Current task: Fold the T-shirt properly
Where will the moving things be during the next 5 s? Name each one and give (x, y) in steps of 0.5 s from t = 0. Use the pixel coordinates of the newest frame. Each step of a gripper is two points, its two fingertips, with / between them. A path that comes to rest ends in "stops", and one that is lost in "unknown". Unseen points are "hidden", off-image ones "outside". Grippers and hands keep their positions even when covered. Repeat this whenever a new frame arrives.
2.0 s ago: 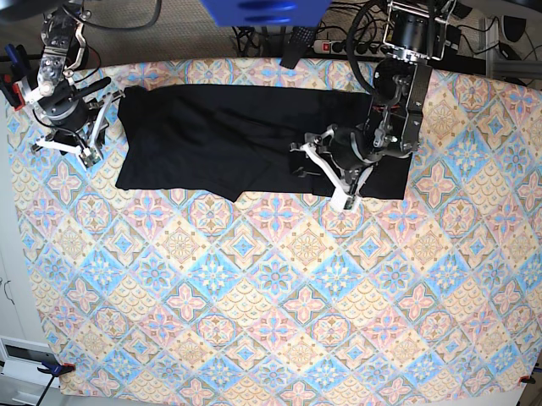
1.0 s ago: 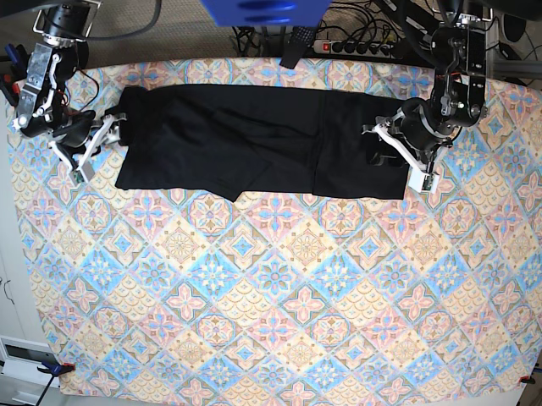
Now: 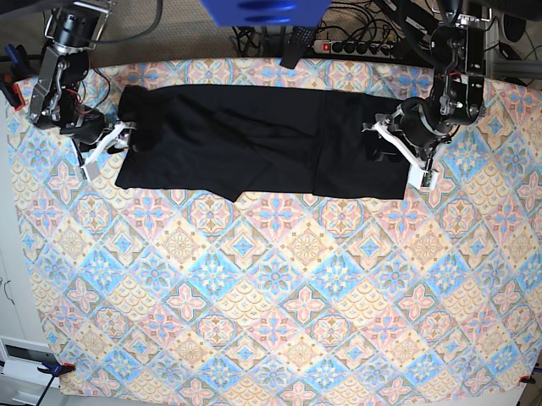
black T-shirt: (261, 140) (262, 140) (258, 143) (229, 158) (211, 170) (250, 165) (264, 166) stops
robot's left gripper: (385, 152)/(367, 149) (386, 153)/(367, 151) (387, 156)/(368, 154) (394, 159)/(376, 157) (386, 148)/(378, 147) (374, 138)/(371, 138) (369, 140)/(366, 140) (370, 140)/(367, 140) (370, 144)/(367, 144) (369, 151)/(366, 151) (369, 151)/(366, 150)
robot's right gripper: (153, 132)/(129, 134) (180, 128)/(160, 131) (169, 128)/(167, 128) (118, 170)/(116, 170) (98, 178)/(96, 178) (202, 170)/(200, 172) (285, 164)/(283, 166) (283, 159)/(272, 178) (248, 146)/(235, 164) (203, 199)/(192, 208) (260, 144)/(254, 156)

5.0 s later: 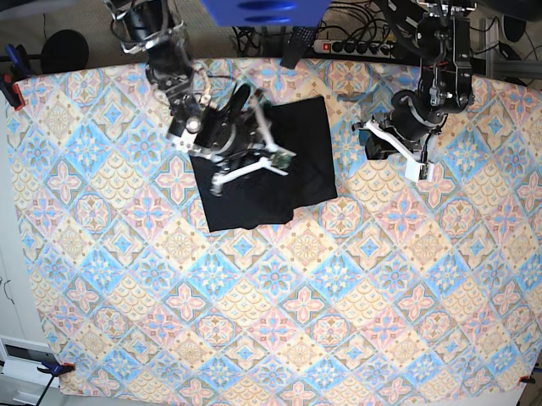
black T-shirt: (263, 165) (263, 165) (265, 163) (265, 163) (265, 163) (266, 163) (255, 161) (237, 162) (231, 172) stops
robot's left gripper: (369, 151)/(366, 150) (367, 150)/(364, 150) (350, 128)/(347, 127) (350, 118)/(346, 117) (305, 127)/(302, 126) (320, 104)/(317, 103) (329, 145)/(326, 144) (285, 196)/(282, 195) (292, 244)/(289, 243) (369, 174)/(366, 174) (377, 164)/(374, 164)
robot's right gripper: (260, 144)/(254, 156) (250, 157)/(243, 169) (300, 188)/(293, 199) (290, 202)/(282, 214) (247, 240)/(245, 242) (252, 219)/(250, 220) (191, 183)/(190, 185) (145, 158)/(143, 160) (196, 136)/(195, 138) (258, 172)/(257, 174) (281, 151)/(280, 153)

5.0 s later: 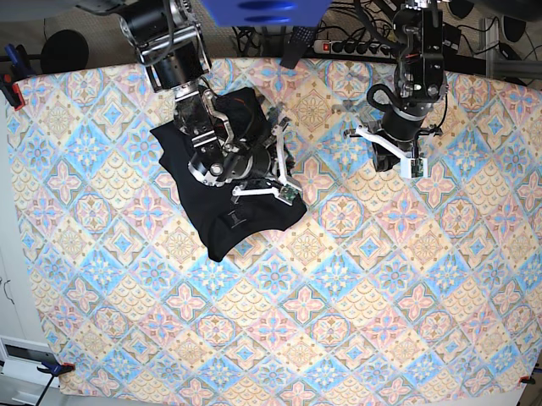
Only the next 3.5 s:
black T-shirt: (229, 173) (172, 182) (125, 189) stops
robot's left gripper: (377, 164)/(374, 164) (377, 164)/(374, 165) (377, 167)/(374, 167) (377, 158)/(374, 158) (379, 115)/(375, 114) (379, 44)/(376, 43) (382, 10)/(379, 10) (364, 0)/outside
robot's right gripper: (281, 151)/(280, 153) (221, 176)/(220, 177) (172, 197)/(170, 198) (156, 206)/(155, 207) (112, 120)/(111, 120) (95, 32)/(94, 33) outside (175, 1)/(175, 1)

